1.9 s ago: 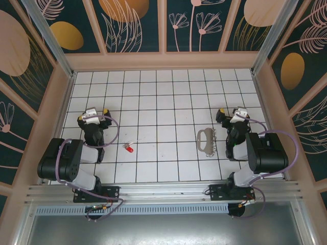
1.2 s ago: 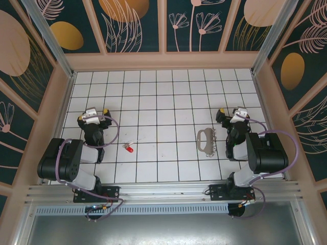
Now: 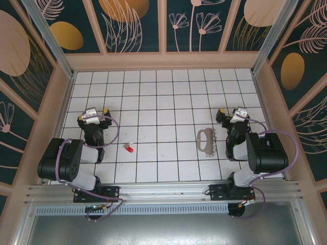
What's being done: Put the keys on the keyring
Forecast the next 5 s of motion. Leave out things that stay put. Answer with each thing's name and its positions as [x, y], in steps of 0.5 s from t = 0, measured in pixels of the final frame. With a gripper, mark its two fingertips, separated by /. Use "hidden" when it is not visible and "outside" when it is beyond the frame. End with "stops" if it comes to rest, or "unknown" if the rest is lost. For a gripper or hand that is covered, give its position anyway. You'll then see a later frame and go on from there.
robot's left gripper: [85, 114]/[103, 110] [85, 114]/[103, 110] [85, 114]/[103, 110] [85, 114]/[103, 110] [85, 114]/[103, 110] [86, 114]/[104, 110] [84, 108]/[102, 104] [92, 97]/[110, 94] [115, 104]/[128, 103] [129, 112]/[141, 112] [131, 112]/[142, 112]
robot's right gripper: [223, 109]/[241, 112] [223, 109]/[241, 112] [223, 109]/[240, 112] [223, 109]/[241, 112] [223, 109]/[241, 112] [223, 109]/[240, 112] [224, 107]/[242, 110] [218, 99]/[235, 102] [202, 117]/[218, 120] [204, 126]/[220, 131] [204, 132]/[219, 137]

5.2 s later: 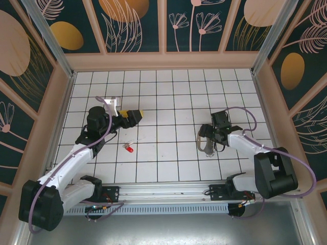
metal keyring plate with small rings: [206, 142] [196, 143] [185, 144] stops
robot's left gripper: [131, 111]/[142, 111] [130, 112]/[141, 111] [130, 114]/[141, 113] [135, 115]/[143, 115] [167, 123]/[172, 124] [179, 125]/[182, 127] [180, 128]/[183, 130] [180, 129]/[183, 131] stops
robot's right gripper: [203, 132]/[217, 137] [188, 136]/[201, 140] [176, 132]/[190, 135] [187, 124]/[198, 125] [198, 123]/[209, 127] [199, 123]/[210, 127] [200, 122]/[212, 127] [201, 121]/[212, 126] [202, 122]/[213, 127] [203, 122]/[214, 127] [204, 120]/[215, 124]

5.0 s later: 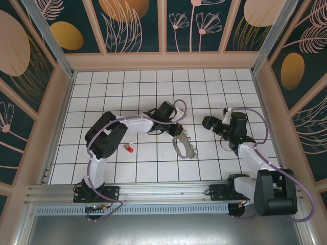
metal keyring plate with small rings: [184, 145] [178, 135] [175, 123] [174, 131] [169, 138] [168, 141] [169, 139] [171, 138] [169, 140] [169, 140] [173, 131]
robot's left gripper: [181, 131]/[182, 131] [178, 124]/[178, 124] [176, 116]/[176, 116] [175, 120]/[175, 121] [173, 124]/[173, 124] [171, 126]/[171, 126] [170, 124]/[171, 129] [169, 123]/[169, 129] [174, 124]/[174, 129] [174, 126]/[174, 126] [168, 125]/[168, 126]
robot's right gripper: [204, 120]/[215, 124] [205, 115]/[213, 115] [188, 120]/[193, 113] [180, 124]/[183, 116] [177, 126]/[179, 119] [171, 129]/[171, 127] [173, 129]/[173, 129] [175, 129]/[175, 129] [175, 130]/[175, 130] [174, 130]/[175, 123] [175, 129]/[178, 122]

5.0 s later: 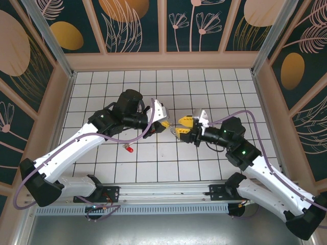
metal keyring plate with small rings: [173, 131] [170, 135] [167, 138] [164, 142] [166, 140] [169, 137] [171, 144] [173, 144] [172, 144] [170, 144] [169, 144]
robot's left gripper: [168, 125]/[168, 126] [166, 128]/[166, 128] [166, 128]/[166, 129] [166, 127]/[167, 133] [168, 127]/[169, 133] [169, 127]/[170, 133] [171, 129]/[171, 133] [172, 130]/[172, 133] [172, 132]/[172, 132] [170, 132]/[171, 132] [167, 135]/[167, 135]
robot's right gripper: [176, 129]/[179, 122] [171, 130]/[173, 123] [169, 129]/[171, 126] [171, 129]/[171, 129] [172, 131]/[172, 131] [174, 132]/[174, 132] [175, 132]/[175, 132] [174, 131]/[174, 131] [174, 131]/[174, 131] [174, 134]/[176, 128] [172, 135]/[174, 129]

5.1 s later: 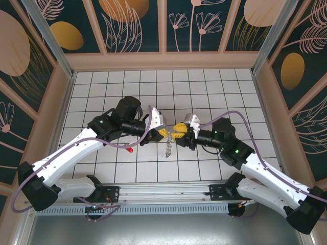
robot's right gripper: [171, 135]/[174, 129] [170, 134]/[171, 131] [170, 135]/[170, 135] [172, 136]/[172, 136] [174, 136]/[174, 136] [174, 135]/[174, 135] [174, 135]/[174, 135] [175, 136]/[175, 136] [175, 136]/[175, 136] [175, 136]/[175, 136] [174, 138]/[175, 132]

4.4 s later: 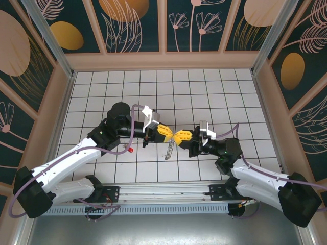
metal keyring plate with small rings: [170, 146] [169, 146] [168, 146] [168, 145] [167, 147] [166, 149] [166, 150] [166, 149] [163, 144] [153, 122] [130, 107]
robot's left gripper: [173, 134]/[172, 135] [172, 135]/[172, 136] [168, 134]/[168, 134] [165, 136]/[166, 136] [166, 137]/[166, 138] [165, 138]/[165, 138] [166, 138]/[166, 138] [166, 137]/[166, 138] [167, 135]/[167, 135] [153, 113]/[153, 113] [125, 98]/[126, 98]
robot's right gripper: [174, 135]/[174, 135] [174, 138]/[175, 134] [174, 136]/[176, 131] [170, 140]/[172, 135] [167, 140]/[169, 135] [167, 138]/[167, 138] [167, 137]/[167, 137] [168, 137]/[168, 137] [168, 139]/[170, 131] [170, 132]/[176, 124] [151, 137]/[160, 129]

